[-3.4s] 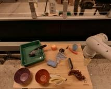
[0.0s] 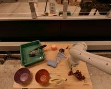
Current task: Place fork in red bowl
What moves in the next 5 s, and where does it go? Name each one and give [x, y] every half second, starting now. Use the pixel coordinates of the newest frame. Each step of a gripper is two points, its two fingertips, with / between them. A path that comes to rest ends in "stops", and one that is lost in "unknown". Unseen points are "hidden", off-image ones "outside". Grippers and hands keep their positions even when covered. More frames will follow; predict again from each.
robot's right gripper: [74, 72]/[68, 60] [73, 71]/[68, 59] [72, 65]/[67, 53] [71, 62]/[66, 51] [70, 59]/[65, 49] [70, 58]/[63, 49] [69, 56]/[62, 47] [69, 53]/[62, 45] [69, 52]/[63, 44] [68, 50]/[64, 45] [66, 48]/[66, 47]

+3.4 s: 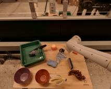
metal fork: [66, 48] [66, 49] [66, 49] [66, 49] [66, 49] [66, 49] [66, 49] [65, 49] [63, 50] [62, 51] [60, 52]
robot's right gripper: [69, 54]/[62, 45] [69, 52]/[62, 44] [68, 50]/[64, 45] [66, 48]/[65, 47] [67, 48]/[66, 46] [66, 48]/[66, 47] [66, 48]/[66, 47] [66, 48]/[65, 47] [66, 48]/[65, 47] [64, 48]/[64, 47] [63, 48]/[63, 47]

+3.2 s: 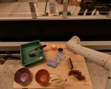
metal fork: [66, 49] [64, 50] [63, 50] [61, 51] [59, 52] [58, 53] [56, 54] [54, 55] [53, 56] [51, 57] [49, 58]
robot's right gripper: [66, 48]/[66, 47] [66, 48]/[66, 47] [66, 48]/[65, 47] [64, 48]/[64, 47] [63, 48]/[62, 47] [63, 47]/[63, 47] [61, 48]/[61, 47] [59, 49]/[59, 49] [56, 51]/[56, 50] [54, 52]/[54, 52] [53, 54]/[52, 54]

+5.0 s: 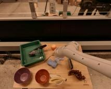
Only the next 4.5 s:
metal fork: [49, 58] [48, 59] [47, 60] [46, 61] [45, 63] [43, 64] [42, 65] [41, 66] [40, 68] [39, 69]
robot's right gripper: [53, 54]/[52, 54] [51, 57]/[50, 56] [48, 60]/[47, 59] [47, 62]/[46, 62] [45, 64]/[44, 64] [45, 65]/[44, 65] [43, 65]/[43, 65] [43, 65]/[42, 65] [42, 65]/[41, 64] [41, 64]/[40, 64]

